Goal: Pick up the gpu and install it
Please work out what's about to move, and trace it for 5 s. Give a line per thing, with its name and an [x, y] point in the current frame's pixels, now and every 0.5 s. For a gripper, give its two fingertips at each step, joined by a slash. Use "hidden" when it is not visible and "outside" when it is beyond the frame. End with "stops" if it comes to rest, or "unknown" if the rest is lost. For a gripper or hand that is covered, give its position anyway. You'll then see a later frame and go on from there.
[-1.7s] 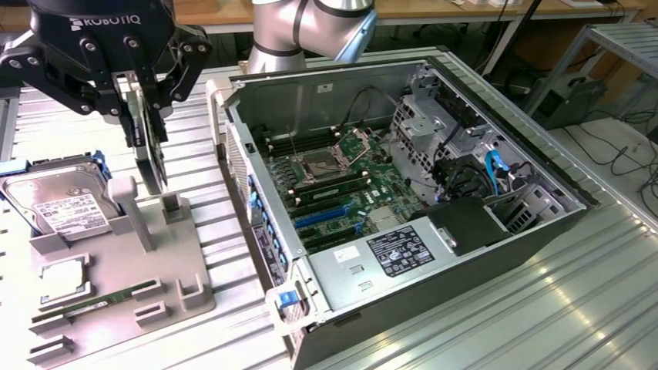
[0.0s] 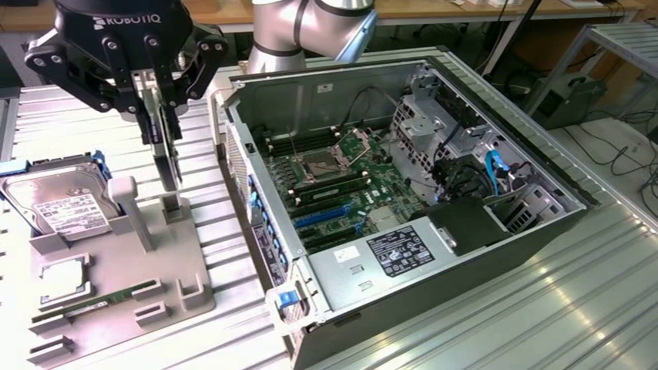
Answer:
graphics card: [161, 134] [165, 133] [169, 132] [173, 131] [178, 131] [182, 130] [185, 129] [190, 129] [195, 128] [199, 128] [202, 127]
gripper: [173, 134]/[153, 137] [177, 133]/[156, 136] [181, 132]/[161, 136] [185, 132]/[165, 135] [188, 131]/[169, 134] [192, 130]/[173, 134] [196, 130]/[176, 133] [200, 129]/[180, 132] [205, 128]/[185, 132] [208, 128]/[189, 131] [211, 127]/[192, 130]

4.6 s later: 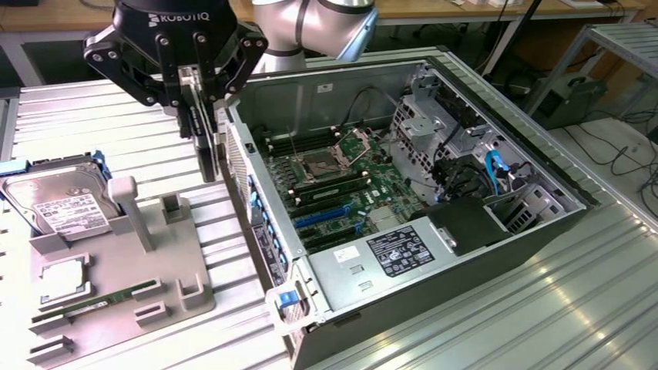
graphics card: [199, 127] [203, 127] [207, 126] [210, 126] [214, 125] [219, 124] [223, 123] [228, 123] [232, 122] [237, 121] [242, 120]
gripper: [209, 128]/[190, 131] [212, 127]/[193, 130] [214, 127]/[196, 130] [218, 126]/[200, 129] [223, 125]/[205, 128] [227, 124]/[209, 128] [230, 124]/[212, 127] [235, 123]/[217, 126] [239, 122]/[221, 125] [243, 122]/[225, 125] [247, 121]/[230, 124]

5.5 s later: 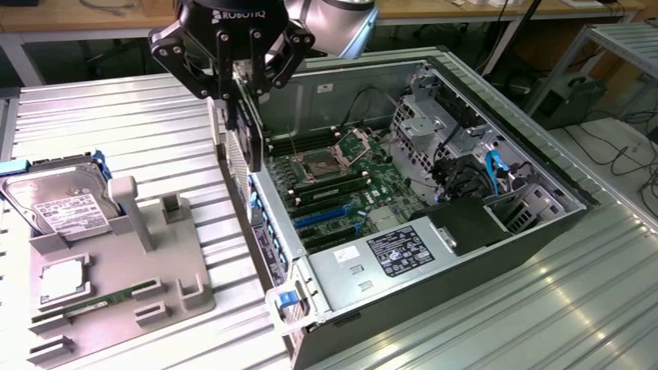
graphics card: [247, 119] [252, 119] [256, 118] [261, 117] [267, 116] [272, 115] [277, 115] [282, 115] [286, 114] [293, 114] [302, 113]
gripper: [251, 120]/[234, 123] [255, 120]/[238, 123] [260, 119]/[243, 122] [265, 118]/[248, 121] [270, 117]/[254, 120] [275, 116]/[258, 119] [279, 116]/[263, 118] [281, 116]/[265, 119] [285, 117]/[269, 120] [294, 116]/[278, 119] [299, 116]/[284, 119]

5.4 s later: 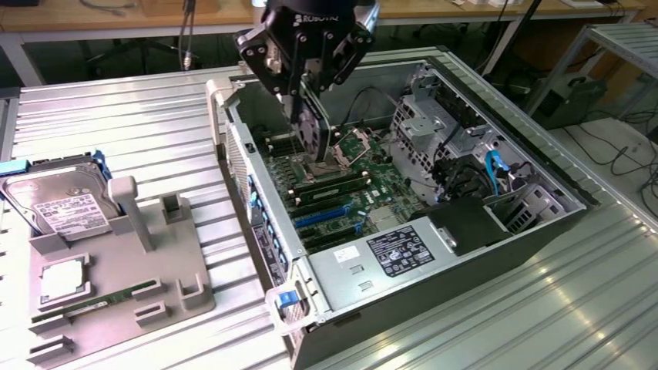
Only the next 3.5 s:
graphics card: [309, 112] [320, 111] [330, 109] [340, 107] [352, 105] [363, 103] [374, 101] [385, 98]
gripper: [308, 115]/[293, 118] [320, 113]/[305, 116] [329, 112]/[315, 114] [339, 110]/[325, 113] [349, 108]/[336, 111] [361, 106]/[348, 109] [370, 105]/[357, 107] [385, 103]/[373, 105]

